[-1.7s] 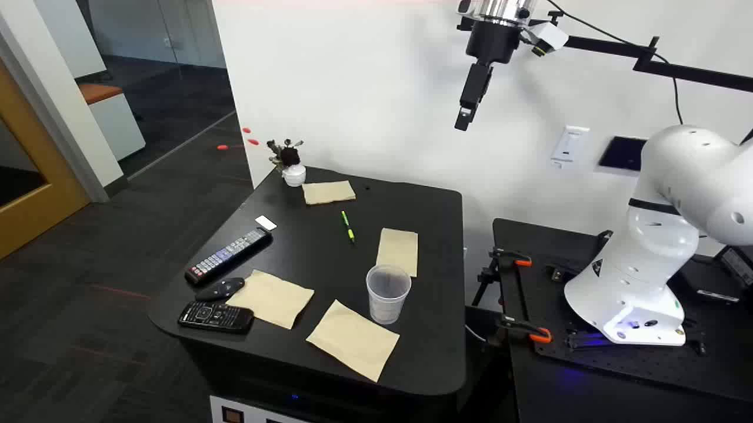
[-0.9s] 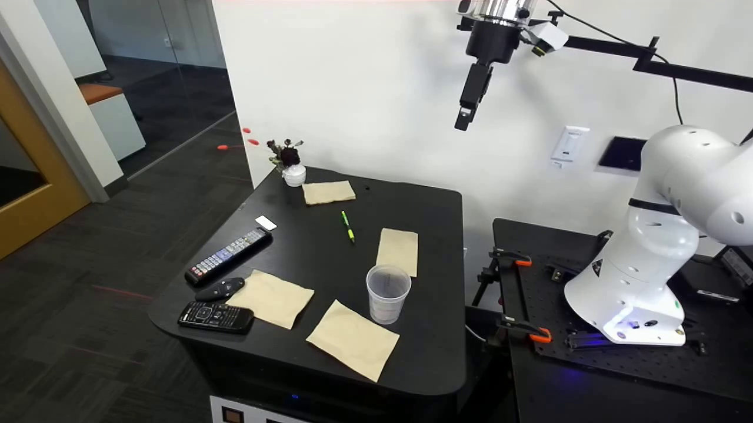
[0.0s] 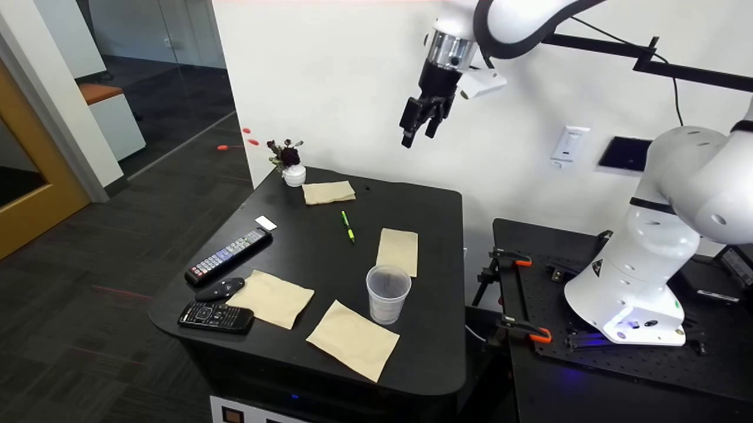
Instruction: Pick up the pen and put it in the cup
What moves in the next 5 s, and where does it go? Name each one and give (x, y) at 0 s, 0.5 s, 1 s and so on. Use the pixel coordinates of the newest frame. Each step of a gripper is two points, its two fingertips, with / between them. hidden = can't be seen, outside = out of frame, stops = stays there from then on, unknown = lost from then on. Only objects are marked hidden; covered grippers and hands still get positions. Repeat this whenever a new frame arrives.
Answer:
gripper: (428, 136)/(407, 145) (393, 159)/(366, 167) (363, 179)/(333, 186) (362, 186)/(333, 192) (364, 192)/(336, 199) (364, 199)/(336, 206) (365, 208)/(337, 216) (369, 213)/(341, 221) stops

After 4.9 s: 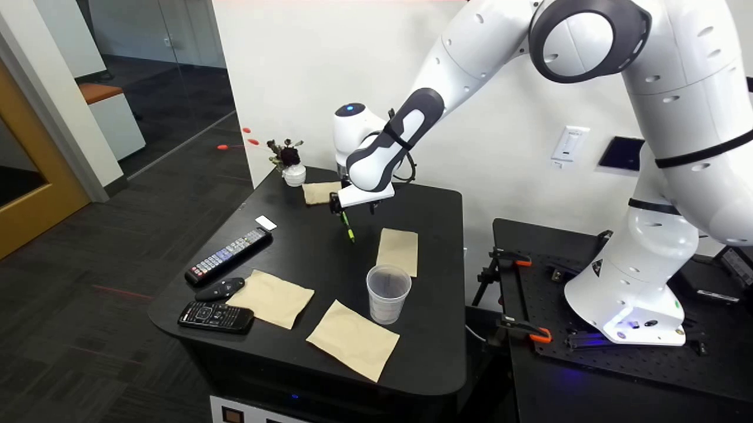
green pen: (348, 227) (350, 226) (351, 224) (348, 216) (337, 192) (330, 169) (351, 151) (375, 143) (368, 149) (360, 155) (348, 163)
gripper: (371, 212)/(344, 218) (365, 216)/(346, 220) (355, 218)/(351, 219) (347, 212)/(343, 212) (328, 179)/(325, 179) (324, 158)/(321, 159) (341, 141)/(339, 143) (364, 138)/(363, 139) (364, 140)/(363, 142) (354, 148)/(353, 149) (326, 161)/(326, 162)

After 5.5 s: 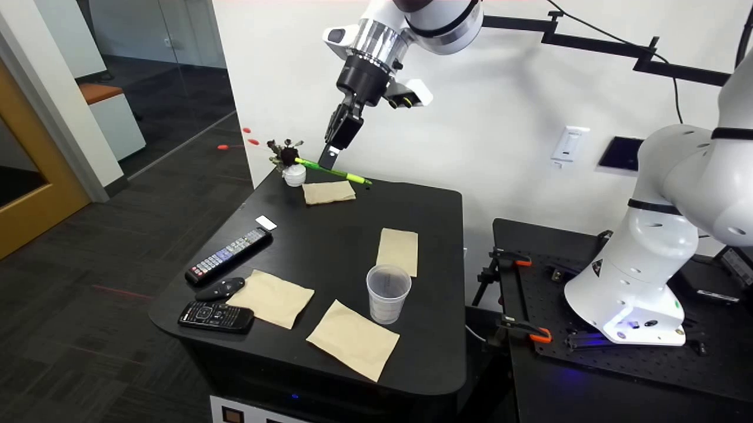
green pen: (333, 172) (316, 166) (301, 165) (317, 179) (335, 191) (360, 204) (383, 228) (388, 237) (393, 247) (397, 252) (392, 249)
gripper: (324, 166)/(325, 167) (308, 159)/(309, 160) (296, 157)/(298, 158) (323, 182)/(327, 183) (326, 185)/(331, 187) (357, 191)/(362, 192) (381, 227)/(386, 228) (386, 241)/(391, 242) (389, 243)/(394, 244) (395, 249)/(400, 250) (389, 243)/(394, 245)

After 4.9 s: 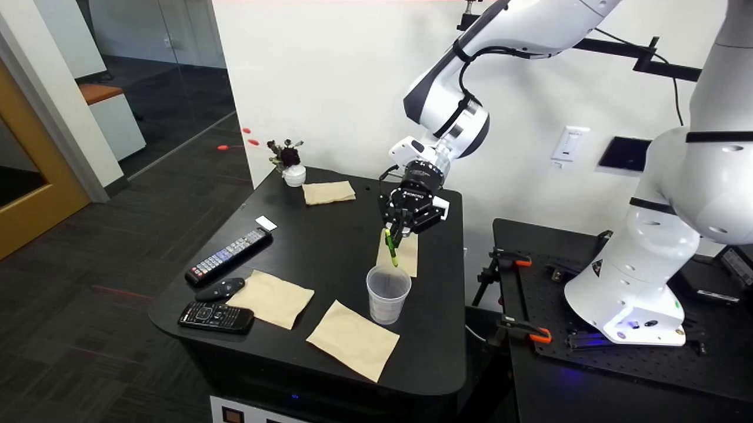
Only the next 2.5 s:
green pen: (392, 249) (391, 248) (391, 255) (392, 263) (388, 280) (384, 297)
gripper: (390, 244)/(395, 245) (388, 243)/(393, 245) (390, 251)/(395, 252) (390, 259)/(395, 261) (391, 264)/(395, 266) (387, 268)/(398, 271)

